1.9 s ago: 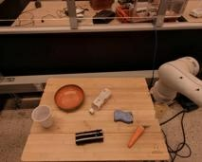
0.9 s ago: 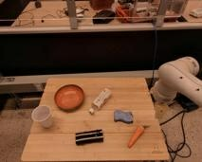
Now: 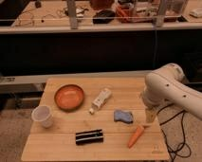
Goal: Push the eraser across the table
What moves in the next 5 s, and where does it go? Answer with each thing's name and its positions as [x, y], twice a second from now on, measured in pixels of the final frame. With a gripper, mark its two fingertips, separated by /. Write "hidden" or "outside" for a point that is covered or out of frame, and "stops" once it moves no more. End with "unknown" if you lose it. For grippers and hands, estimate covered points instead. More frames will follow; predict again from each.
robot's right gripper: [149, 121]/[142, 98] [144, 127]/[135, 104] [140, 133]/[130, 110] [136, 137]/[124, 114] [134, 141]/[122, 117] [133, 143]/[120, 120] [126, 139]/[121, 129] [124, 136]/[123, 134] [120, 137]/[119, 135] [117, 136]/[116, 134] [113, 135]/[112, 134]

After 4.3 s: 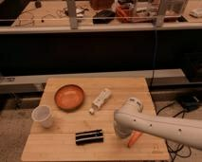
black eraser with white stripes: [89, 137] [89, 137] [89, 137] [89, 137] [86, 139] [84, 140] [83, 141] [81, 143] [81, 143] [80, 144] [79, 144]
robot's right gripper: [119, 137]/[118, 135] [115, 136]/[114, 134] [109, 135]/[109, 133] [103, 135]/[102, 133] [99, 135]/[98, 134] [97, 136]/[96, 135] [96, 137]/[95, 135] [95, 138]/[94, 136] [94, 138]/[93, 137] [94, 139]/[93, 138] [93, 140]/[92, 138]

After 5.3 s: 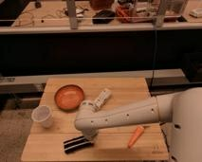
black eraser with white stripes: [78, 144] [78, 145] [77, 145] [76, 145] [76, 146] [75, 146] [74, 146] [74, 146] stops
robot's right gripper: [92, 140]/[91, 139] [92, 140]/[91, 139] [91, 141]/[90, 139] [90, 141]/[89, 140] [89, 142]/[88, 140] [89, 142]/[88, 141] [88, 143]/[87, 141] stops

